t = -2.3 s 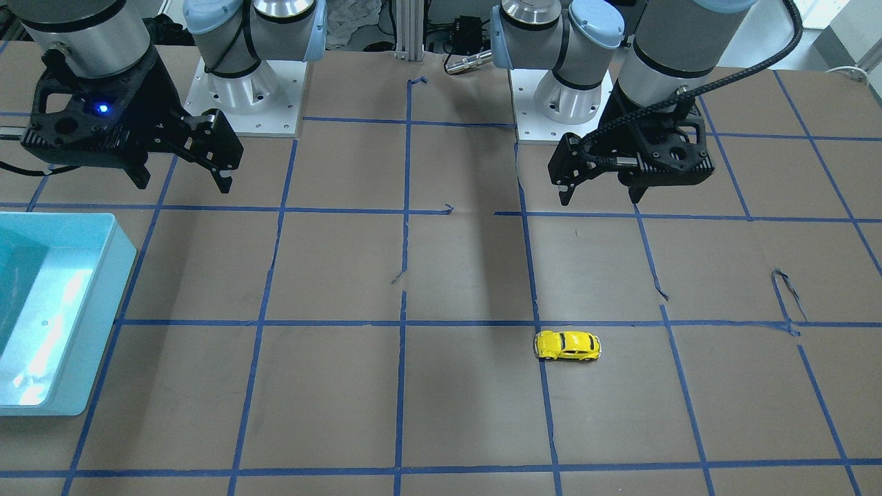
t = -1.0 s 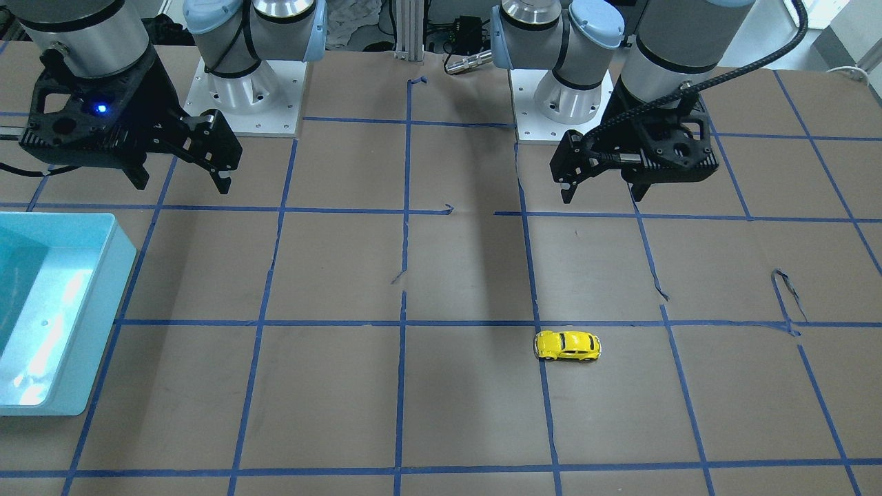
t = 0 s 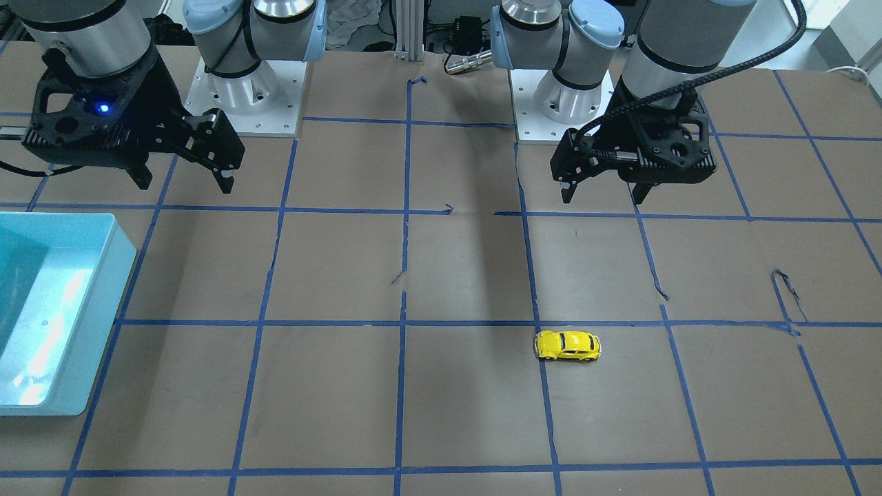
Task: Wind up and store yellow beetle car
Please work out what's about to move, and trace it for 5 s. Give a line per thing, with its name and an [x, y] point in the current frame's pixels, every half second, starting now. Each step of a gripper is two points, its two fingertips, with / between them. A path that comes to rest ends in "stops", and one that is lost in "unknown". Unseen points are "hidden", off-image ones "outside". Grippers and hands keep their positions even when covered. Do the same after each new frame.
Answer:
robot's left gripper: [632, 199]/[567, 199] [631, 199]/[567, 199] [632, 199]/[568, 199] [633, 199]/[568, 199] [633, 200]/[568, 199] [630, 219]/[565, 215] [626, 263]/[562, 250] [611, 304]/[556, 273] [593, 340]/[557, 294] [575, 357]/[557, 308] [580, 357]/[571, 312]

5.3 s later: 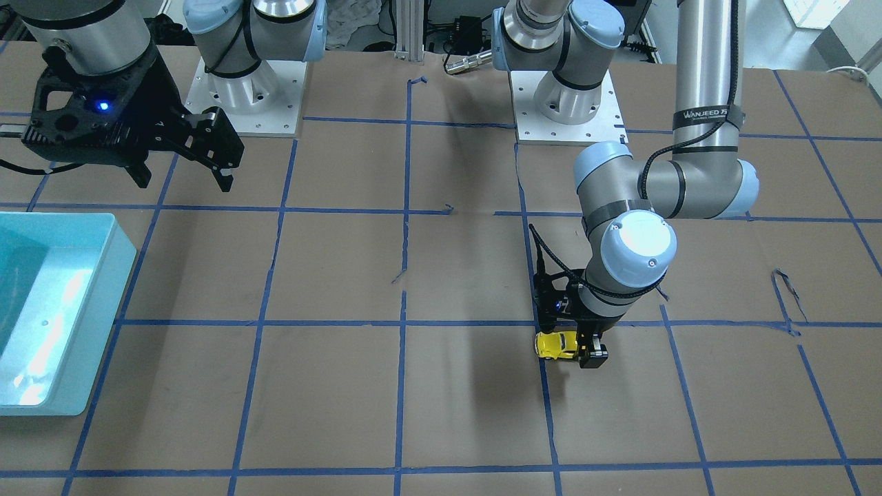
yellow beetle toy car: [568, 346] [568, 346] [570, 346] [589, 347] [608, 348] [642, 347] [659, 345] [584, 347] [419, 352] [175, 365] [161, 367]
robot's left gripper: [579, 356]/[571, 312] [572, 363]/[566, 323] [570, 362]/[564, 325] [575, 356]/[571, 334] [603, 358]/[598, 337] [645, 358]/[639, 336] [673, 354]/[667, 332] [684, 363]/[672, 322] [672, 367]/[659, 325] [640, 349]/[620, 307] [628, 324]/[593, 286]

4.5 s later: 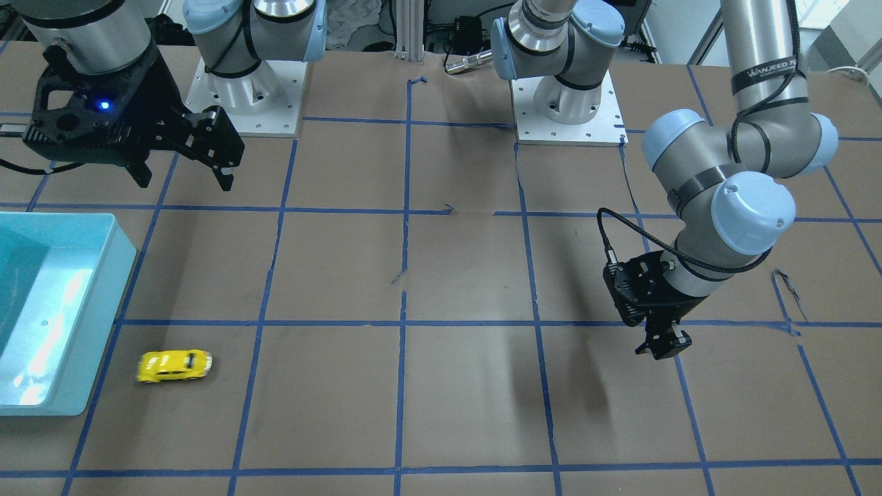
yellow beetle toy car: [175, 365] [161, 367] [147, 370] [141, 371] [141, 371] [141, 371] [141, 371] [141, 371] [138, 369] [108, 355] [77, 341]
robot's left gripper: [640, 349]/[620, 307] [628, 324]/[593, 286] [625, 283]/[579, 250] [628, 246]/[570, 227] [627, 222]/[561, 215] [631, 217]/[566, 218] stops
robot's right gripper: [228, 184]/[153, 182] [228, 185]/[153, 183] [213, 187]/[137, 184] [186, 221]/[108, 218] [170, 278]/[95, 299] [184, 307]/[126, 344] [205, 322]/[162, 367] [164, 336]/[139, 388] [150, 349]/[130, 398] [147, 360]/[137, 384] [121, 347]/[109, 373]

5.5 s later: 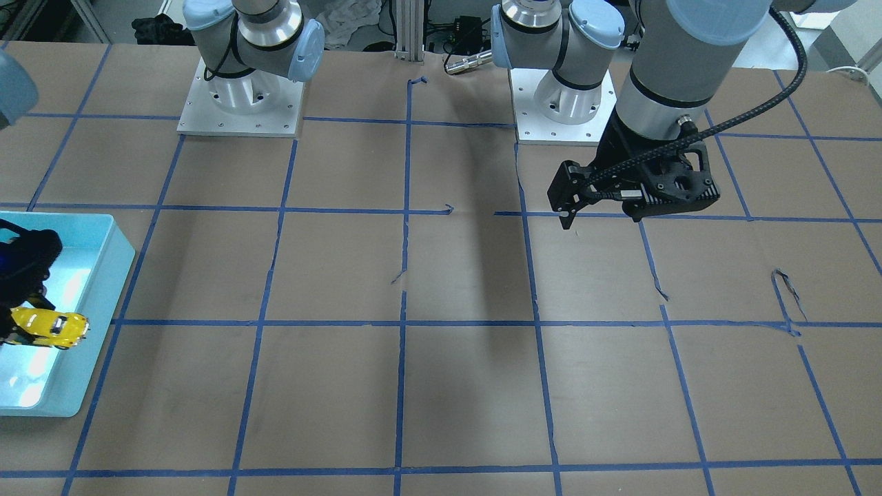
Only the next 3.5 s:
yellow beetle toy car: [50, 328] [37, 314] [27, 302] [35, 303] [43, 305] stops
robot's right gripper: [51, 315]/[33, 343] [6, 292]/outside [33, 297]/[20, 319] [47, 296]/[33, 319] [35, 269]/[0, 318] [18, 219]/outside [116, 162]/[49, 207] [235, 165]/[161, 185]

